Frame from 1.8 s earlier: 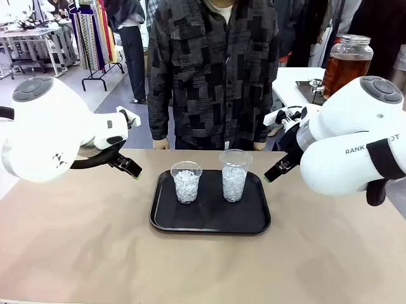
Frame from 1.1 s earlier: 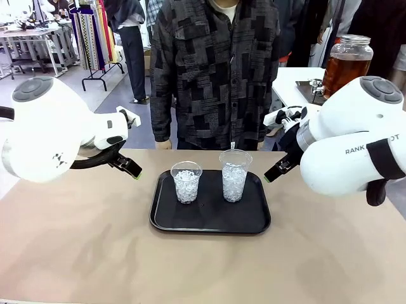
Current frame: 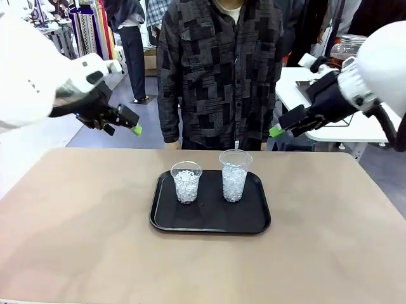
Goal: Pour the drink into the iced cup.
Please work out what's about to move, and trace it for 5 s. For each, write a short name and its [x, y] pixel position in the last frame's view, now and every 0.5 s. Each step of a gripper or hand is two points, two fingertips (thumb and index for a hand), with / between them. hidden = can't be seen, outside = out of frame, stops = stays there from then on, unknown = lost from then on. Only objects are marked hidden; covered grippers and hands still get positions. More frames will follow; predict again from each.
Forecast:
hand on the right: [262, 151]/[265, 155] [266, 151]/[274, 151] [265, 151]/[274, 153] [266, 152]/[273, 155] [266, 154]/[271, 157] [266, 155]/[270, 158] [269, 153]/[273, 156] [267, 141]/[270, 142] [239, 111]/[231, 115] [211, 131]/[202, 143] [199, 140]/[190, 156]
robot's left gripper: [140, 133]/[116, 132] [134, 126]/[116, 139] [133, 136]/[115, 148] [126, 133]/[112, 149] [115, 126]/[111, 149] [118, 122]/[120, 147] [120, 115]/[122, 140] stops
robot's right gripper: [292, 135]/[271, 133] [292, 139]/[278, 125] [292, 142]/[279, 128] [294, 143]/[285, 123] [300, 140]/[303, 111] [301, 141]/[306, 111] [300, 135]/[304, 105] stops

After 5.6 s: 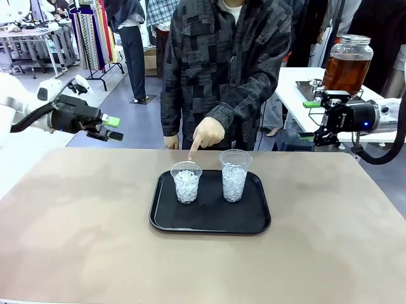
hand on the left: [177, 149]/[173, 153] [171, 150]/[167, 155] [163, 152]/[159, 158] [162, 153]/[159, 159] [161, 153]/[157, 160] [161, 154]/[157, 160] [161, 154]/[157, 160] [161, 154]/[157, 160] [162, 154]/[158, 161] stops
hand on the right: [197, 142]/[190, 160] [197, 142]/[190, 160] [197, 145]/[192, 162] [198, 144]/[193, 162] [197, 143]/[192, 161] [197, 144]/[192, 161] [198, 144]/[193, 162] [199, 145]/[195, 162] [214, 147]/[212, 160] [233, 150]/[233, 159] [248, 153]/[250, 158]
robot's left gripper: [119, 125]/[124, 137] [119, 136]/[124, 139] [119, 137]/[126, 135] [124, 159]/[129, 141] [130, 162]/[133, 144] [130, 163]/[134, 145] [144, 172]/[147, 155] [153, 183]/[156, 166] [162, 187]/[165, 169] [168, 187]/[171, 170] [175, 189]/[179, 172]

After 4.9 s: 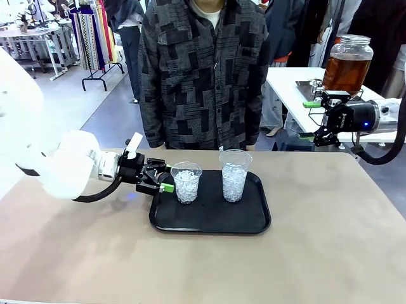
short clear plastic cup with ice: [187, 182] [188, 183] [190, 183] [191, 183] [192, 183] [192, 184] [193, 185] [194, 186] [192, 169] [189, 148] [184, 123]
robot's left gripper: [174, 189]/[178, 172] [178, 189]/[182, 172] [184, 191]/[188, 174] [189, 192]/[191, 175] [192, 195]/[194, 178] [194, 198]/[197, 180] [197, 199]/[200, 182] [199, 198]/[201, 183] [200, 195]/[202, 183] [198, 173]/[199, 161] [188, 123]/[189, 114]

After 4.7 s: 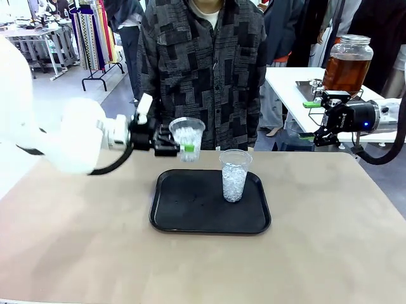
short clear plastic cup with ice: [188, 139] [181, 111] [181, 115] [181, 115] [181, 115] [181, 115] [181, 115] [181, 115] [181, 113] stops
hand on the left: [164, 155]/[160, 161] [164, 155]/[160, 161] [164, 155]/[160, 161] [167, 153]/[163, 159] [175, 150]/[171, 154] [182, 149]/[178, 152] [181, 149]/[176, 152] stops
hand on the right: [248, 153]/[252, 158] [249, 150]/[258, 152] [254, 118]/[265, 129] [193, 84]/[205, 93] [184, 95]/[182, 96] [179, 99]/[172, 98] [179, 99]/[172, 99] [179, 99]/[172, 99] [179, 97]/[172, 97] [180, 95]/[173, 95] [180, 94]/[173, 94]
robot's left gripper: [194, 148]/[195, 138] [187, 120]/[188, 111] [187, 123]/[188, 114] [187, 123]/[188, 114] [187, 123]/[188, 114] [187, 123]/[188, 114] [187, 123]/[188, 114] [187, 123]/[188, 114] [182, 124]/[184, 113] [144, 142]/[150, 128] [116, 164]/[124, 148]

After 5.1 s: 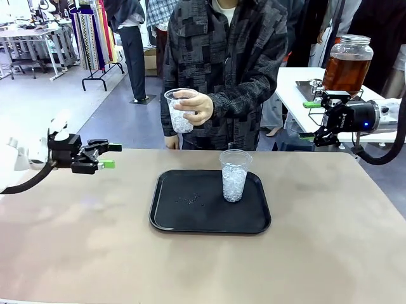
short clear plastic cup with ice: [181, 110] [192, 106] [235, 107] [280, 110] [297, 107] [307, 104] [307, 104] [306, 104] [306, 104] stops
hand on the left: [178, 148]/[173, 151] [176, 149]/[172, 153] [191, 151]/[187, 156] [242, 134]/[240, 141] [305, 96]/[305, 100] [322, 75]/[324, 71] [326, 72]/[329, 71] [328, 73]/[331, 74] [328, 72]/[331, 73] [327, 71]/[330, 72] [324, 72]/[326, 74]
hand on the right: [180, 94]/[173, 94] [191, 90]/[184, 90] [231, 92]/[236, 93] [273, 98]/[292, 100] [293, 100]/[312, 99] [301, 101]/[318, 96] [302, 100]/[318, 95] [301, 100]/[318, 96] [300, 100]/[317, 95] [300, 99]/[317, 94] [297, 99]/[313, 94]

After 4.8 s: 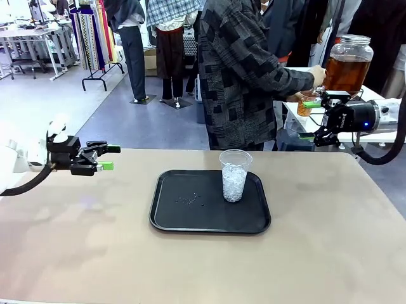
short clear plastic cup with ice: [306, 103] [299, 103] [292, 81] [305, 83] [319, 84] stops
hand on the left: [323, 72]/[325, 72] [325, 72]/[327, 77] [298, 98]/[296, 104] [289, 106]/[286, 113] [279, 115]/[277, 122] [275, 122]/[271, 129] [258, 141]/[255, 148] [253, 146]/[249, 153] [239, 146]/[234, 152] [213, 143]/[208, 150] [205, 137]/[203, 143]
hand on the right: [299, 99]/[316, 94] [292, 99]/[310, 94] [290, 76]/[301, 73] [303, 78]/[313, 74] [316, 80]/[325, 76] [310, 81]/[317, 78] outside outside outside outside [260, 148]/[263, 151]

